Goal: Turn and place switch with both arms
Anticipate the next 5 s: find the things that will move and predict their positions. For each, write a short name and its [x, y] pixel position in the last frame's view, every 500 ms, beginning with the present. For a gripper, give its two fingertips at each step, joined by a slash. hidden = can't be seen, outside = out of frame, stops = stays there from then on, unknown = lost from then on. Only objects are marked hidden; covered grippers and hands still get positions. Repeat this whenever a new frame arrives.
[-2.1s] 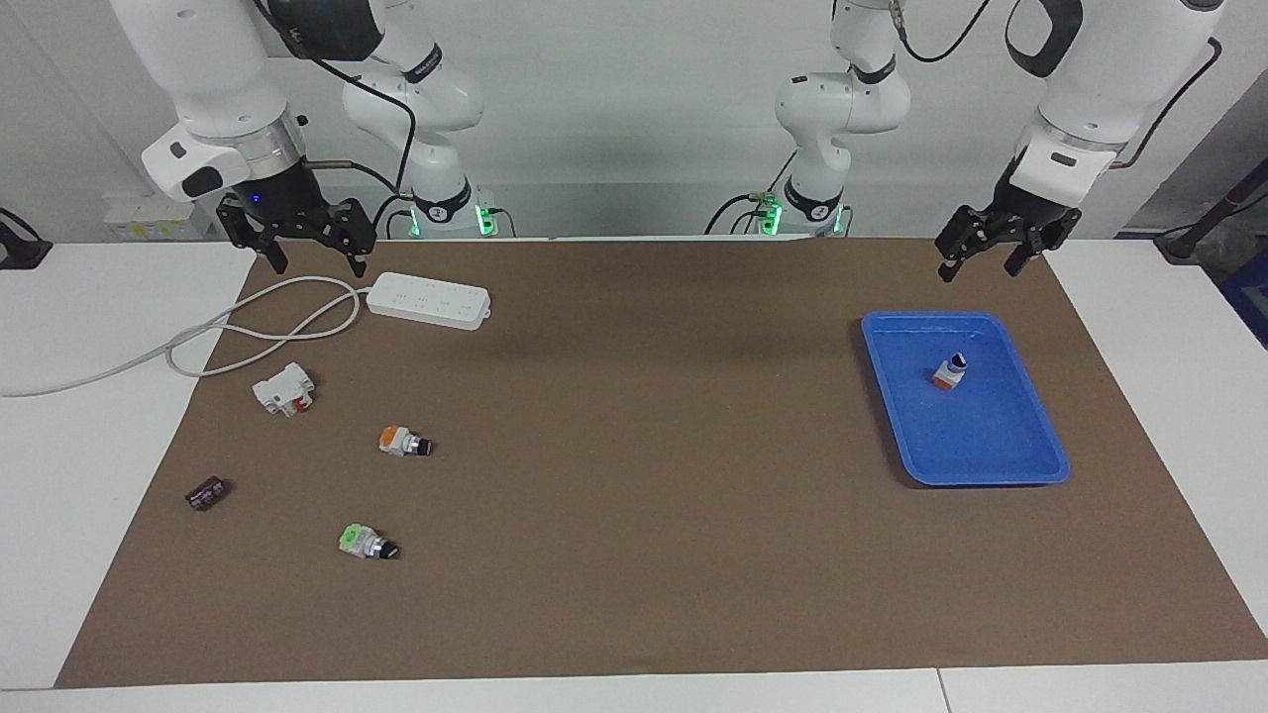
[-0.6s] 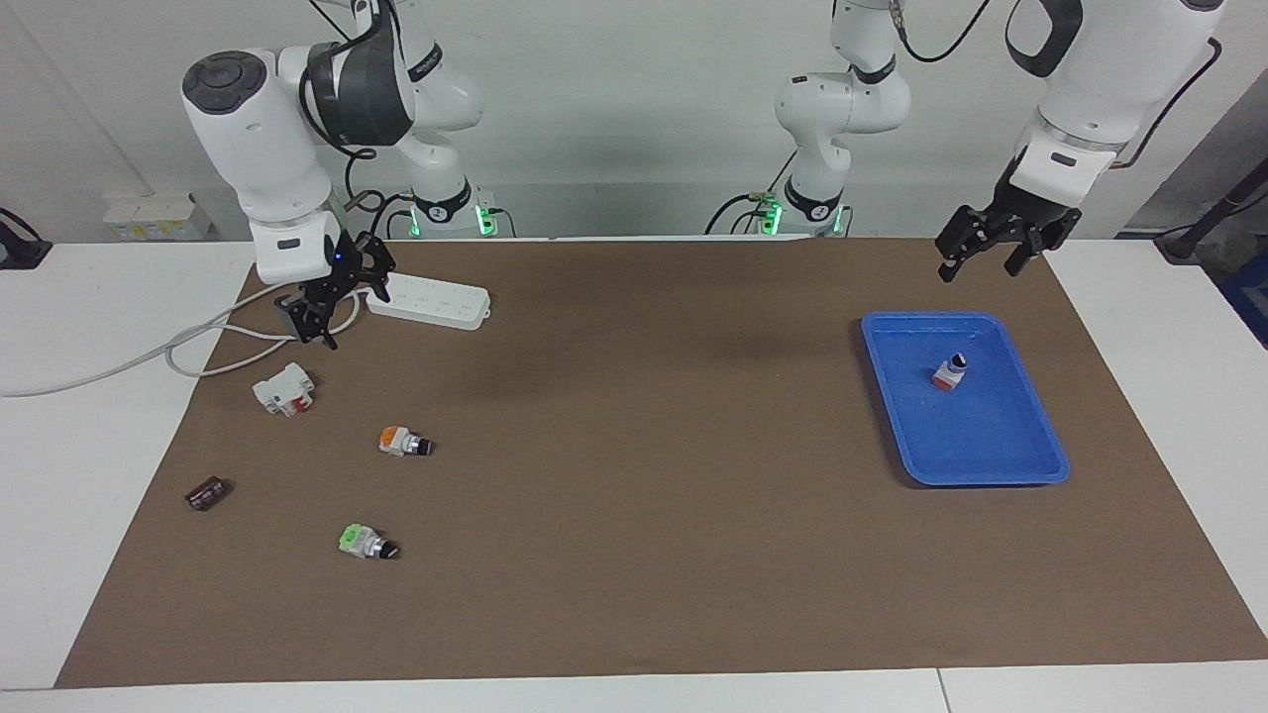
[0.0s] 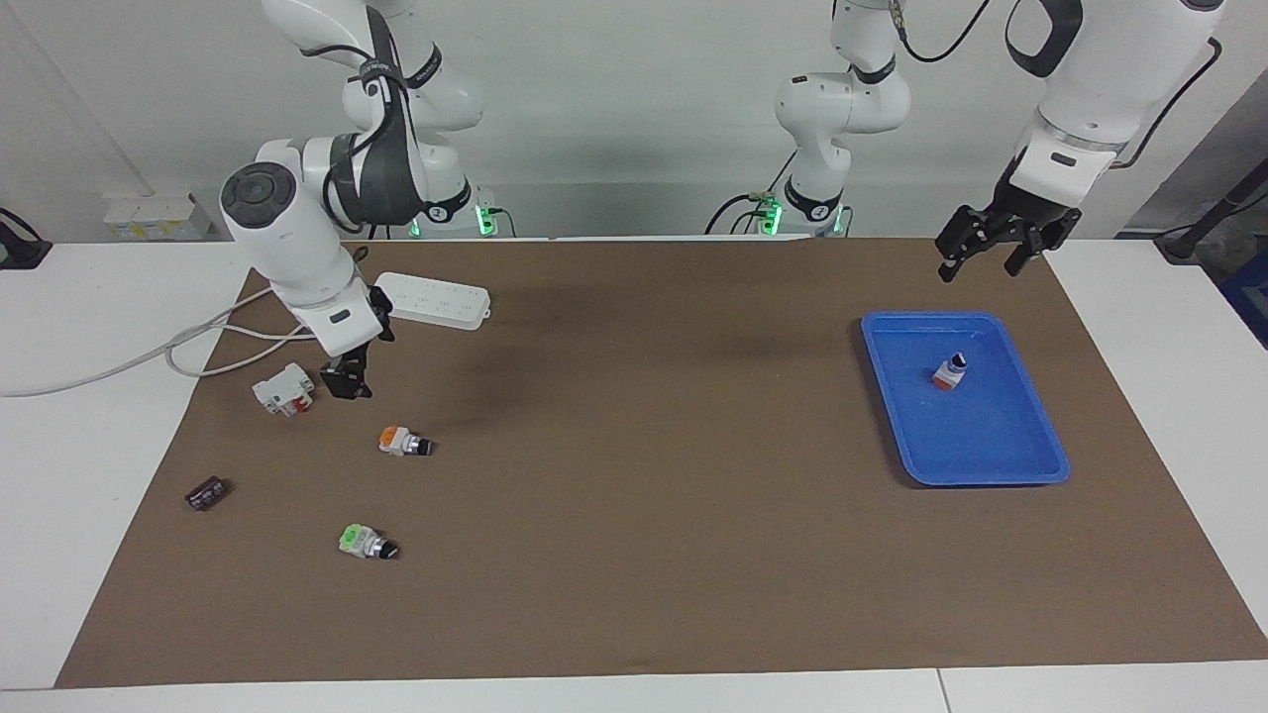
orange and white switch with black knob: [404, 442] [404, 442] [404, 442] [404, 442] [404, 442] [404, 442] [404, 442] [405, 442] [406, 442] [417, 439] [435, 435]
robot's right gripper: [366, 393]/[387, 342] [369, 433]/[385, 383] [378, 445]/[393, 397] [383, 451]/[397, 404] [380, 461]/[394, 415] [383, 463]/[396, 420] [385, 461]/[397, 422] [387, 459]/[398, 422] [388, 459]/[398, 428] [390, 457]/[396, 436] [406, 456]/[410, 435]

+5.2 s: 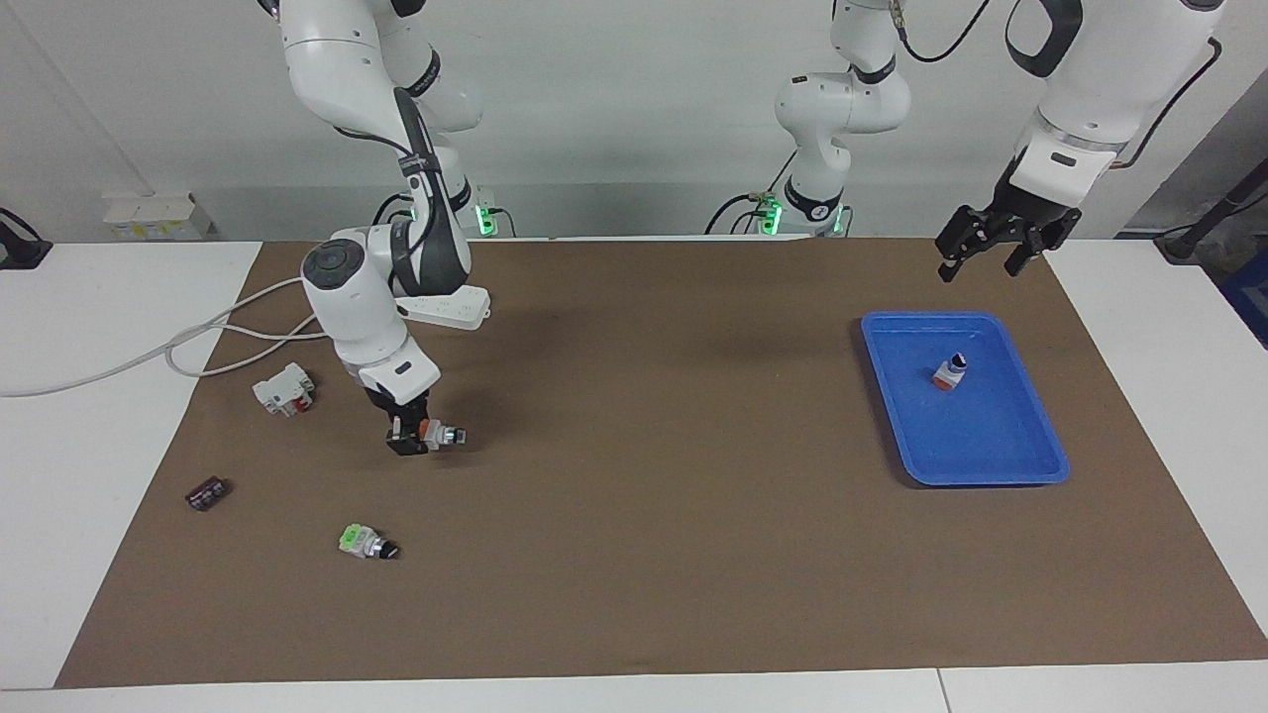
orange and white switch with black knob: [440, 434] [509, 411] [540, 359] [572, 305] [614, 267] [631, 254] stops
robot's left gripper: [947, 277]/[1008, 272] [946, 277]/[1008, 272] [924, 275]/[987, 272] [859, 260]/[907, 269] [775, 256]/[802, 265] [722, 259]/[733, 253] [707, 246]/[713, 237] [670, 245]/[676, 236] [649, 251]/[653, 241] [648, 259]/[651, 249] [644, 260]/[648, 254]
robot's right gripper: [422, 454]/[425, 432] [493, 434]/[496, 412] [523, 370]/[526, 348] [557, 332]/[558, 311] [598, 296]/[595, 274] [616, 282]/[611, 260] stops

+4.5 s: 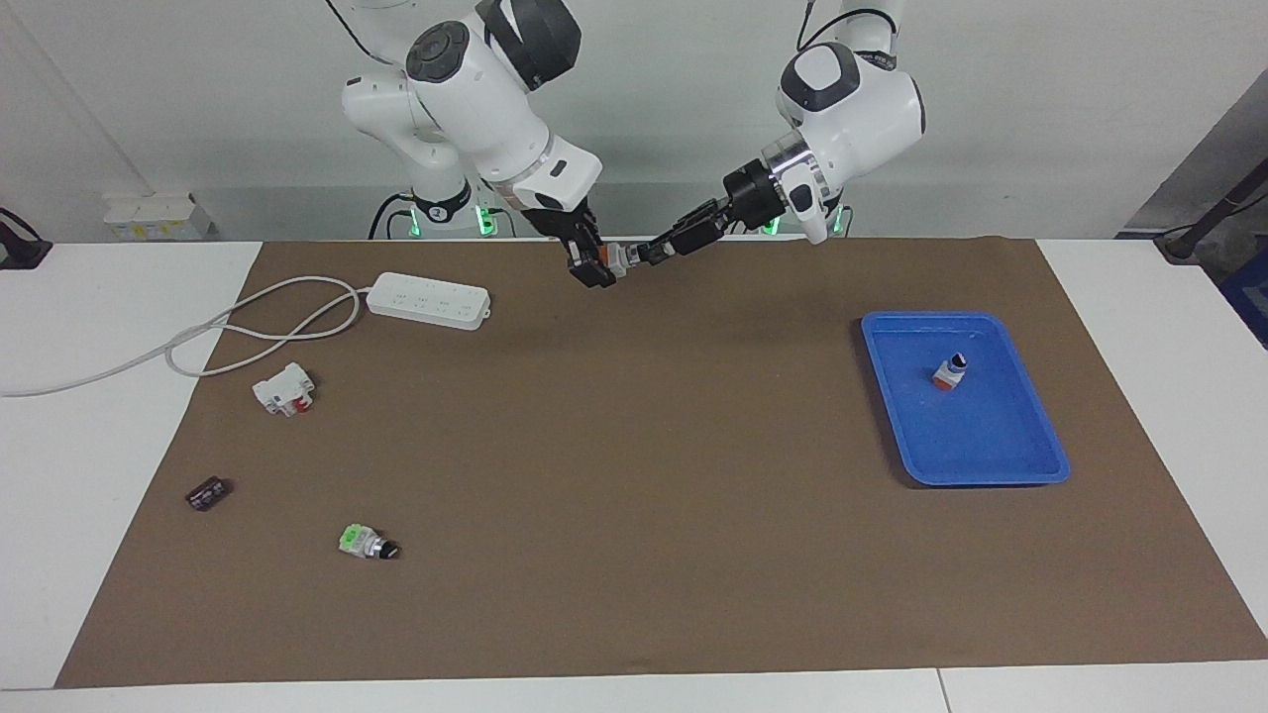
robot's left gripper: [648, 259]/[651, 250] [644, 260]/[648, 254] [636, 257]/[640, 253] [634, 255]/[637, 253] [633, 257]/[635, 256] [633, 258]/[634, 257] [632, 257]/[634, 258] [628, 256]/[631, 259] [620, 253]/[623, 258] [626, 243]/[630, 249] [644, 242]/[648, 249]

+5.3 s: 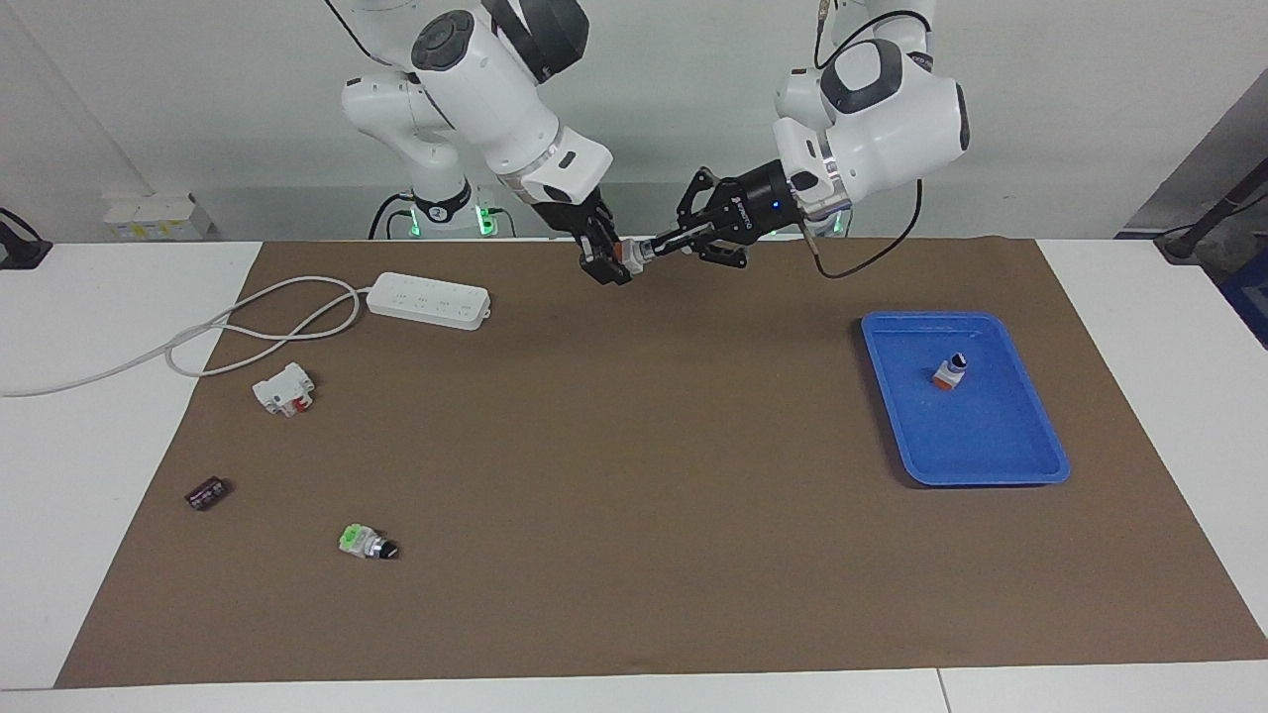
orange and white switch with black knob: [638, 252] [639, 252] [640, 252] [640, 253] [644, 263] [662, 277] [746, 323] [844, 344] [938, 356] [984, 370] [1006, 375]
robot's left gripper: [657, 242]/[660, 249] [658, 243]/[662, 250] [658, 243]/[662, 250] [658, 243]/[662, 250] [676, 254]/[679, 261] [687, 260]/[691, 267] [766, 305]/[771, 310] [874, 334]/[881, 337] [954, 338]/[961, 340] [999, 353]/[1006, 354] [1025, 361]/[1031, 361]
robot's right gripper: [626, 283]/[623, 261] [626, 284]/[623, 262] [626, 284]/[623, 262] [626, 284]/[623, 262] [615, 292]/[612, 257] [603, 296]/[600, 248] [548, 304]/[561, 253] [513, 310]/[550, 262] [431, 326]/[487, 285] [298, 331]/[367, 300] [241, 311]/[317, 304]

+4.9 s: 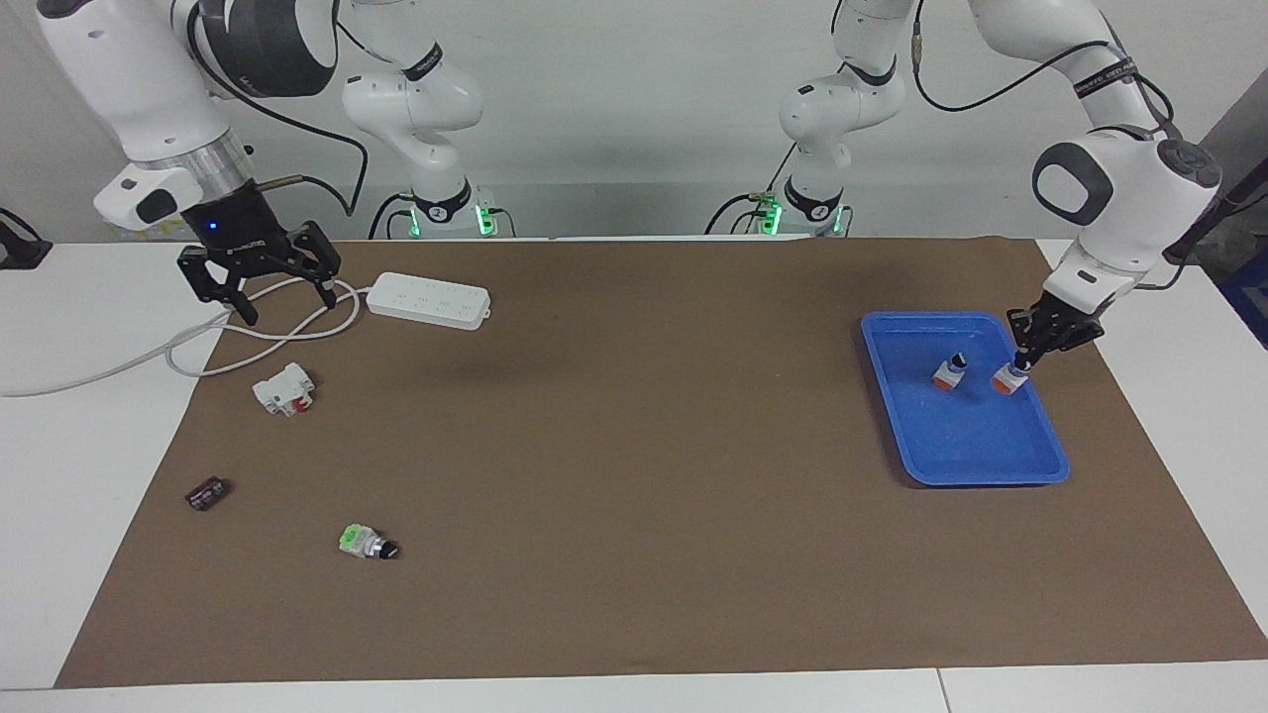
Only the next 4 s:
robot's left gripper: [1021, 362]/[1028, 363] [1002, 360]/[1008, 361] [997, 360]/[1008, 361] [1009, 362]/[1045, 363] [990, 354]/[1030, 355] [958, 297]/[1025, 299] [963, 256]/[1038, 259] stops
robot's right gripper: [256, 321]/[329, 306] [247, 275]/[326, 276] [254, 272]/[332, 274] [260, 273]/[337, 275] [279, 268]/[354, 268] stops

